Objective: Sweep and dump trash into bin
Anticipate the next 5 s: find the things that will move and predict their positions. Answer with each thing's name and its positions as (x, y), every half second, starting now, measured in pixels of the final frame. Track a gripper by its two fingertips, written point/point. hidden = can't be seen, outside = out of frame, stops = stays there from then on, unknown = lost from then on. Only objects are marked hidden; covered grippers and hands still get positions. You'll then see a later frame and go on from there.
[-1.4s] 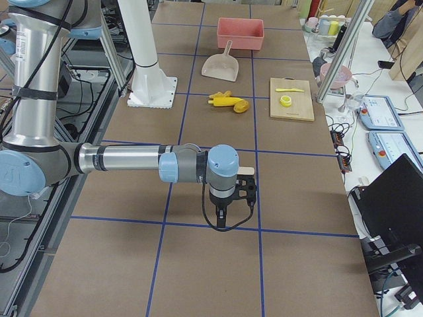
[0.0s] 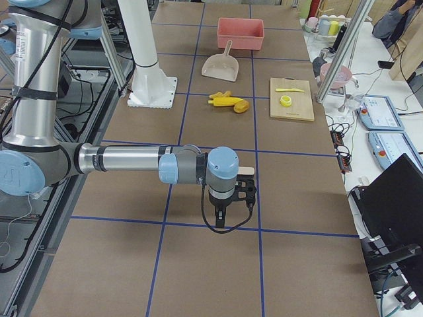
beige hand brush: (231, 171) (231, 171) (231, 171) (231, 171) (231, 171) (231, 171) (231, 171) (233, 171) (238, 162) (244, 154) (242, 146)
robot's left gripper: outside/(233, 5) outside/(235, 3) outside outside (248, 4)/(242, 9) (245, 19)/(234, 23) (241, 33)/(228, 34) (237, 45)/(224, 46) (233, 51)/(220, 51) (231, 55)/(219, 54) (231, 57)/(219, 56)
robot's right gripper: (221, 200)/(220, 223) (220, 197)/(220, 220) (222, 177)/(222, 197) (221, 162)/(219, 180) (214, 157)/(210, 173) (209, 160)/(205, 175) (207, 165)/(205, 171) (207, 162)/(207, 167) (213, 154)/(212, 159) (219, 150)/(219, 155) (222, 146)/(222, 151)

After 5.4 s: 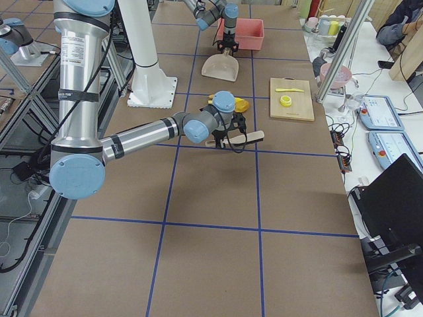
beige hand brush: (241, 139) (250, 122) (253, 116) (250, 115) (246, 112) (242, 109) (235, 108) (229, 107) (227, 104) (226, 101) (225, 95)
beige dustpan: (221, 65) (224, 63) (228, 61) (230, 63) (230, 70) (229, 76) (228, 78) stops
orange-brown toy potato: (241, 106) (241, 106) (241, 106) (241, 106) (242, 106) (242, 106) (243, 105) (244, 103) (244, 101) (245, 99) (246, 97)
robot's left gripper: (231, 60)/(221, 59) (227, 59)/(223, 59) (228, 53)/(223, 53) (232, 55)/(227, 55) (231, 61)/(226, 61) (228, 66)/(224, 66) (226, 69)/(222, 69) stops
robot's right gripper: (217, 141)/(218, 146) (226, 116)/(226, 121) (226, 109)/(226, 114) (221, 111)/(221, 116) (221, 115)/(221, 120) (220, 104)/(220, 109) (213, 101)/(212, 106) (207, 103)/(207, 108) (206, 102)/(206, 107) (204, 98)/(204, 103) (203, 90)/(203, 94)

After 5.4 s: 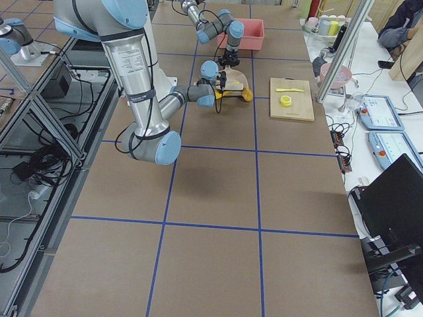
beige hand brush: (226, 88) (228, 84) (236, 89) (244, 95) (252, 100) (253, 99) (250, 99) (247, 99) (245, 98) (244, 96) (242, 94)
yellow toy corn: (223, 92) (223, 89) (223, 87) (222, 85) (222, 84) stops
robot's right gripper: (204, 83)/(204, 88) (204, 78)/(204, 82) (214, 85)/(213, 90) (222, 94)/(222, 99) (227, 95)/(227, 99) (228, 94)/(228, 99) (223, 96)/(223, 101) (221, 98)/(221, 102) (223, 98)/(224, 102) (222, 98)/(223, 102) (221, 94)/(221, 98)

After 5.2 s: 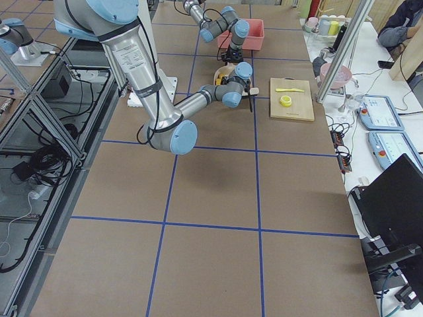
beige hand brush: (242, 93) (243, 90) (243, 86) (248, 90) (265, 111) (276, 131) (252, 141) (233, 150) (232, 153) stops
beige dustpan: (232, 79) (233, 79) (233, 79) (235, 78) (238, 76) (242, 72) (256, 52) (267, 32) (266, 15) (261, 3) (248, 1)
yellow toy corn: (225, 82) (225, 83) (226, 85) (227, 85) (231, 82) (236, 76) (250, 55) (261, 35) (261, 18) (257, 5) (246, 1)
orange-brown toy potato: hidden hidden hidden hidden hidden (255, 73) (265, 51) (273, 30) (270, 13) (269, 1) hidden
tan toy ginger root: (221, 78) hidden hidden hidden hidden (230, 73) (243, 55) (253, 37) (254, 20) (251, 7) (240, 3)
robot's left gripper: (229, 68)/(225, 68) (229, 68)/(225, 68) (230, 69)/(226, 69) (232, 71)/(228, 71) (234, 70)/(230, 70) (239, 67)/(234, 68) (247, 52)/(242, 53) (256, 31)/(252, 32) (255, 16)/(251, 17) (246, 4)/(243, 5) outside/(233, 0)
robot's right gripper: (220, 93)/(221, 97) (219, 88)/(219, 93) (219, 84)/(220, 88) (227, 83)/(227, 88) (247, 100)/(246, 105) (249, 125)/(248, 130) (221, 147)/(220, 152) (209, 143)/(209, 148) (213, 145)/(213, 151) (226, 129)/(224, 143) (244, 142)/(245, 158)

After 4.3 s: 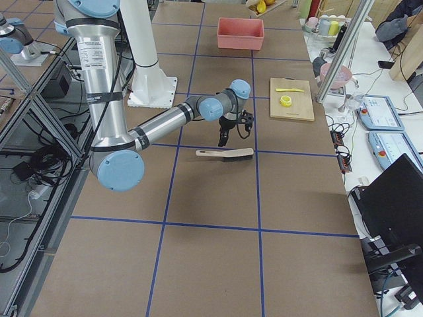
beige dustpan: (264, 4) (252, 2) (243, 0) (238, 0) (238, 2) (236, 5) (234, 9) (234, 10) (233, 12) (231, 14) (228, 15)
yellow toy corn: (261, 6) (249, 2) (240, 0) (236, 1) (234, 4) (232, 8) (232, 12) (235, 16) (239, 20) (241, 24) (242, 28)
orange-brown toy potato: (269, 1) hidden hidden hidden hidden (241, 3) (240, 8) (243, 15) (247, 23) hidden hidden
tan toy ginger root: (254, 8) (243, 4) (234, 1) (229, 2) (227, 5) (225, 8) (223, 12) (223, 14) (223, 17) hidden hidden
robot's left gripper: (249, 7)/(246, 8) outside/(236, 1) outside outside outside/(223, 0) (225, 1)/(222, 2) (225, 3)/(221, 4) (226, 1)/(222, 1) (225, 2)/(222, 2) stops
robot's right gripper: (221, 133)/(220, 146) (238, 132)/(238, 148) (249, 172)/(252, 191) (238, 204)/(242, 227) (230, 213)/(234, 237) (234, 210)/(238, 233) (237, 212)/(242, 235) (237, 205)/(243, 227) (231, 205)/(236, 228) (228, 207)/(233, 230) (224, 210)/(228, 233)

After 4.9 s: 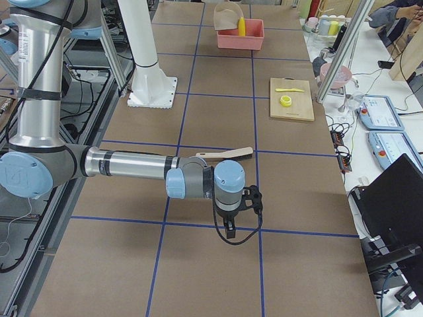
beige dustpan: (228, 16) (226, 11) (225, 6) (223, 1) hidden hidden hidden hidden hidden (255, 10) (244, 24)
yellow toy corn: (242, 27) (240, 30) (238, 32) (237, 34) (236, 34) (235, 34) (235, 34) (235, 34) (235, 34) (235, 34) hidden
robot's left gripper: (222, 3)/(219, 3) (222, 1)/(218, 0) outside outside outside outside outside outside outside (236, 2)/(232, 4) (227, 17)/(223, 18)

